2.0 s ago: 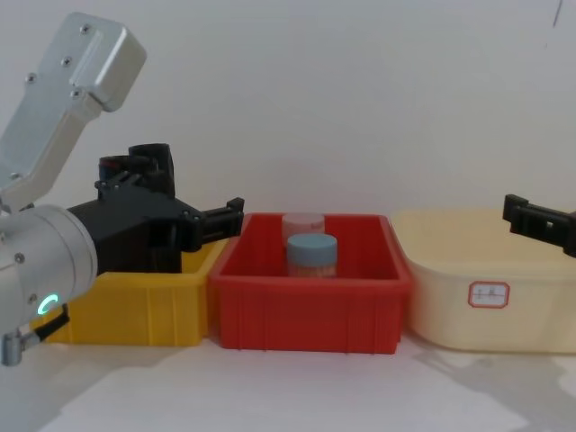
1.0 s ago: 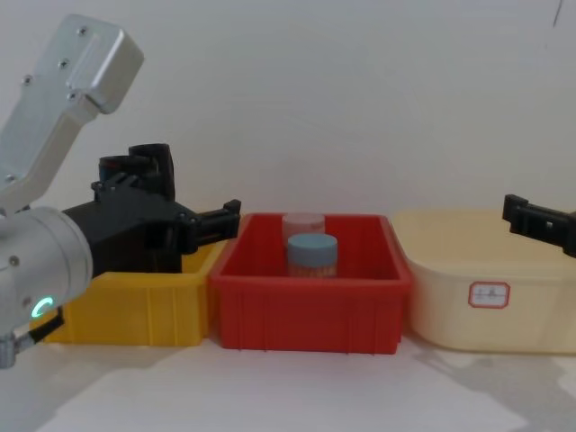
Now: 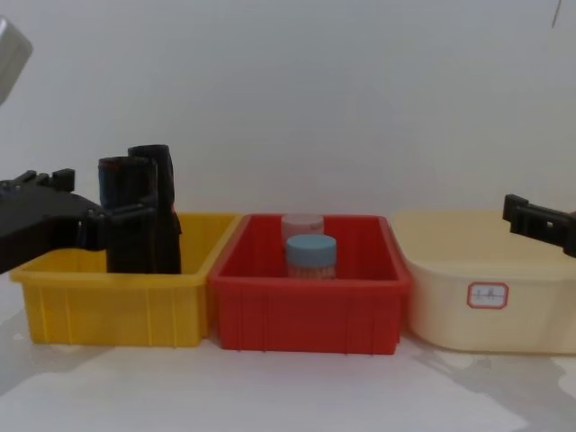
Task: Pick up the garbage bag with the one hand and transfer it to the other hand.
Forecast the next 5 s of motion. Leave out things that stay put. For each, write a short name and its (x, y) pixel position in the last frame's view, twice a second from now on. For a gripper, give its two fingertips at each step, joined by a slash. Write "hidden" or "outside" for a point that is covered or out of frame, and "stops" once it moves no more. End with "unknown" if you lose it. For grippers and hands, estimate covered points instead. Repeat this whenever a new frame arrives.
black garbage bag roll: (130, 234) (130, 234) (130, 234) (131, 233) (137, 225) (143, 218) (174, 154) (234, 89) (324, 63) (425, 58) (482, 55)
robot's left gripper: (83, 168)/(160, 196) (74, 169)/(149, 192) (82, 172)/(153, 192) (94, 174)/(161, 191) (117, 181)/(164, 192) (136, 175)/(168, 181) (170, 92)/(202, 97) (229, 24)/(260, 25) outside outside outside

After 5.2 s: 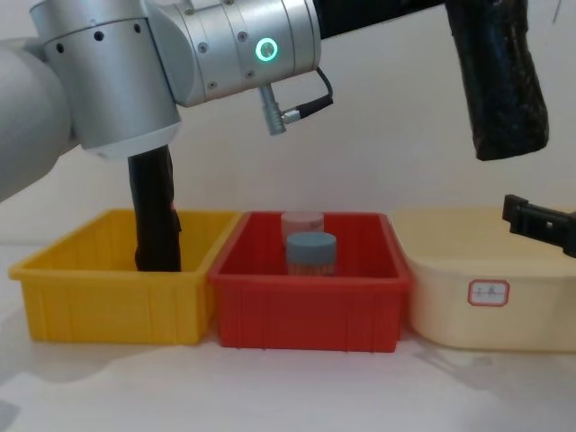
robot's right gripper: (508, 209)/outside (508, 205)/outside (490, 182)/(569, 155) (462, 188)/(535, 153) (474, 196)/(546, 158) (524, 201)/outside (537, 168)/outside (501, 138)/(571, 99) (484, 112)/(552, 76) (468, 116)/(532, 83) (446, 105)/(508, 78)

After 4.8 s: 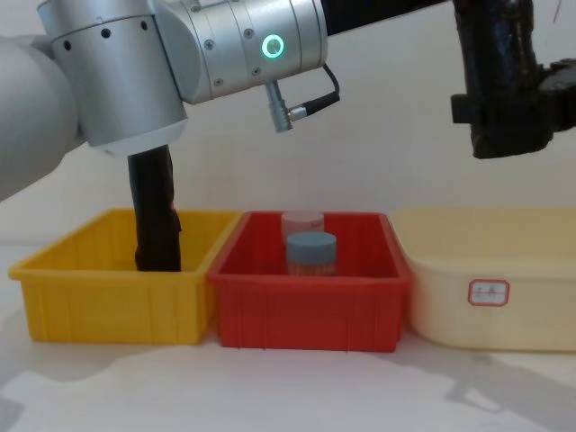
black garbage bag roll: (499, 53) (498, 52) (500, 50) (513, 49) (528, 50) (571, 67) hidden (537, 274) stops
robot's right gripper: (452, 110)/(515, 81) (439, 86)/(487, 68) (443, 70)/(474, 60) (447, 60)/(478, 50) (476, 71)/(505, 62) (548, 98)/outside outside outside (561, 121)/outside (461, 107)/(514, 87) (367, 129)/(414, 109)

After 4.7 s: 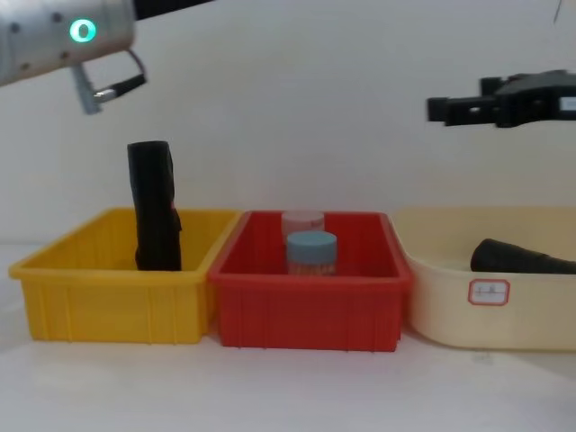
toothpick jar with blue lid: (311, 269) (311, 269) (311, 269) (311, 269) (311, 269) (311, 269) (311, 269) (311, 262) (319, 236) (365, 154) (420, 207)
robot's right gripper: (429, 111)/(480, 91) (348, 140)/(395, 120) (323, 186)/(366, 161) (308, 229)/(347, 200) (298, 246)/(335, 216) (288, 252)/(324, 222) (281, 258)/(317, 228) (283, 256)/(307, 235) (286, 222)/(310, 202) (341, 132)/(368, 113) (438, 105)/(469, 85)

